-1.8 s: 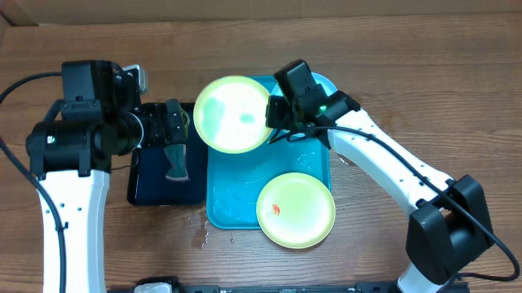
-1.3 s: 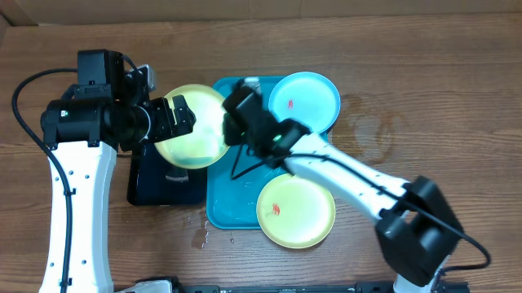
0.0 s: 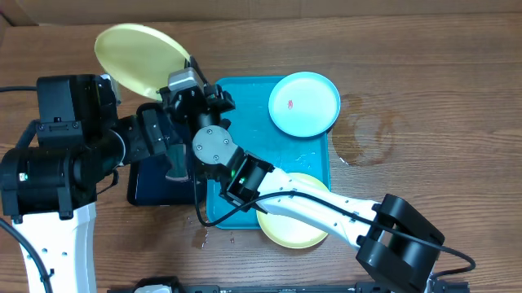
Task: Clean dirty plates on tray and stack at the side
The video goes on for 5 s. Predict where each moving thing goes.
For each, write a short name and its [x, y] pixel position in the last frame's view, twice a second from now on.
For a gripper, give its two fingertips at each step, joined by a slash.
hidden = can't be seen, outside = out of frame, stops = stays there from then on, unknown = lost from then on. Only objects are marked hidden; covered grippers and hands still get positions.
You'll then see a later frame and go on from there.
yellow plate: [144, 63] [147, 55] [157, 74] [198, 95] [287, 82] [393, 97] [386, 117] [370, 129] stops
robot's right gripper: [195, 61]/[195, 61] [197, 57]/[198, 57] [208, 68]/[208, 68] [237, 100]/[237, 100] [339, 79]/[339, 80] [432, 121]/[432, 121] [426, 147]/[426, 147] [398, 153]/[398, 153] [389, 153]/[400, 161] [375, 160]/[391, 169] [345, 203]/[359, 209]

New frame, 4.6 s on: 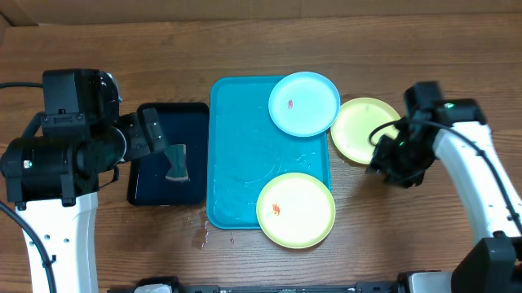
yellow plate: [295, 210] [295, 210] [295, 210] [295, 210] [295, 210] [294, 209] [294, 209] [284, 197] [272, 184] [266, 175] [265, 170]
robot's right gripper: [366, 172]/[381, 180] [338, 208]/[352, 213] [328, 219]/[338, 221] [327, 222]/[335, 225] [329, 224]/[333, 225] [328, 223]/[333, 225] [329, 222]/[334, 223] [329, 220]/[333, 222] [320, 215]/[320, 215] [306, 179]/[306, 179] [307, 175]/[307, 175]

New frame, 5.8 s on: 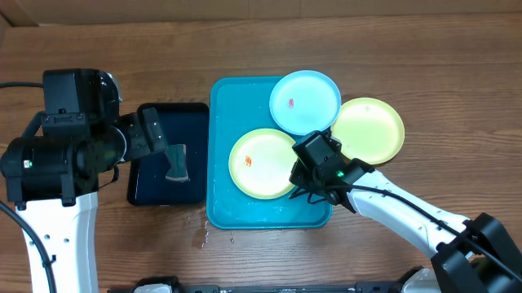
green sponge: [176, 163] [176, 163] [176, 163] [176, 163] [176, 163] [176, 163] [176, 163] [176, 163] [176, 157] [174, 148] [175, 149]
robot's left gripper: [109, 147]/[159, 130] [109, 147]/[159, 130] [109, 147]/[159, 130] [109, 147]/[159, 130] [128, 123]/[161, 112] [164, 148]/[178, 143] [167, 162]/[179, 158] [171, 164]/[181, 161] [176, 159]/[176, 159] [173, 141]/[173, 141] [170, 150]/[178, 148]
robot's right gripper: [297, 174]/[307, 178] [300, 171]/[310, 175] [301, 172]/[301, 172] [301, 170]/[301, 171] [301, 170]/[301, 171] [300, 170]/[301, 170] [300, 170]/[301, 170] [300, 170]/[301, 170] [296, 167]/[304, 171] [296, 164]/[305, 168] [297, 162]/[305, 165]

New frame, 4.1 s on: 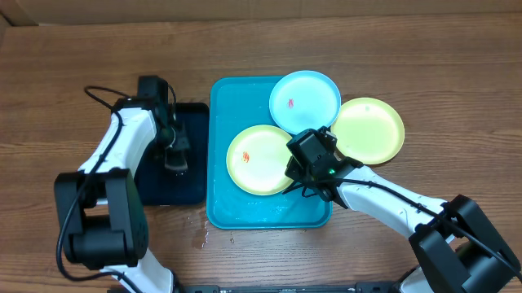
green sponge: [175, 155] [174, 146] [175, 151] [177, 152] [177, 153] [174, 142] [168, 123] [189, 113] [225, 126] [242, 140] [241, 142]
robot's left gripper: [175, 151]/[175, 151] [173, 142]/[173, 142] [169, 151]/[179, 148] [171, 151]/[177, 150] [175, 154]/[182, 152] [175, 153]/[175, 153] [165, 123]/[165, 123] [175, 113]/[175, 113] [235, 131]/[235, 131] [242, 143]/[242, 143] [241, 142]/[241, 142]
robot's right gripper: [295, 166]/[304, 170] [296, 162]/[306, 166] [297, 162]/[305, 165] [297, 162]/[305, 165] [296, 162]/[305, 166] [297, 162]/[304, 165] [297, 167]/[297, 167] [296, 167]/[296, 167] stops

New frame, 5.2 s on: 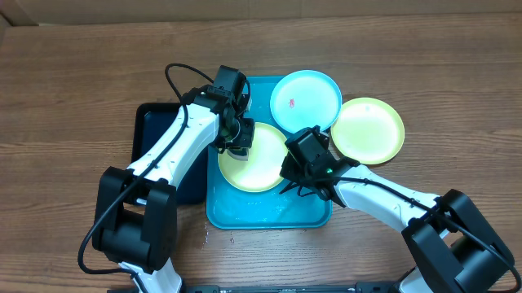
green sponge: [240, 142] [238, 143] [235, 153] [235, 151] [237, 155] [274, 144] [241, 149] [231, 159] [237, 160] [254, 158] [253, 148]
robot's left gripper: [240, 143]/[240, 143] [237, 144]/[238, 144] [234, 153]/[234, 154] [234, 151]/[235, 151] [237, 156]/[237, 156] [271, 145]/[271, 145] [236, 147]/[236, 147] [230, 163]/[230, 163] [234, 162]/[234, 162] [260, 158]/[260, 158] [245, 151]/[246, 151]

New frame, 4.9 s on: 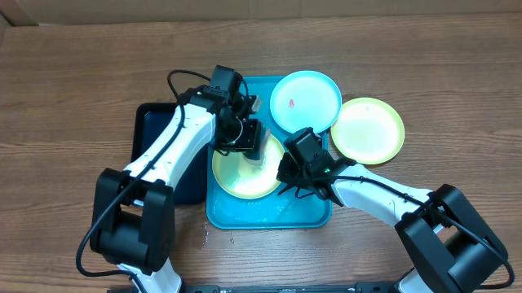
green sponge: [258, 146] [236, 155] [240, 161] [244, 161] [236, 158] [235, 149] [216, 119] [173, 139] [173, 152] stops
robot's left gripper: [255, 148]/[255, 148] [228, 159]/[229, 159] [234, 161]/[234, 161] [257, 157]/[258, 157] [233, 155]/[233, 155] [257, 165]/[257, 165] [216, 123]/[217, 123] [171, 139]/[171, 139] [163, 150]/[180, 148] [163, 114]/[185, 109] [120, 104]/[170, 92]
robot's right gripper: [286, 172]/[286, 172] [285, 171]/[285, 171] [286, 171]/[286, 171] [286, 171]/[286, 171] [286, 171]/[286, 171] [286, 171]/[286, 171] [286, 171]/[286, 171] [286, 171]/[286, 171] [286, 171]/[286, 171] [281, 167]/[291, 171] [285, 160]/[293, 163]

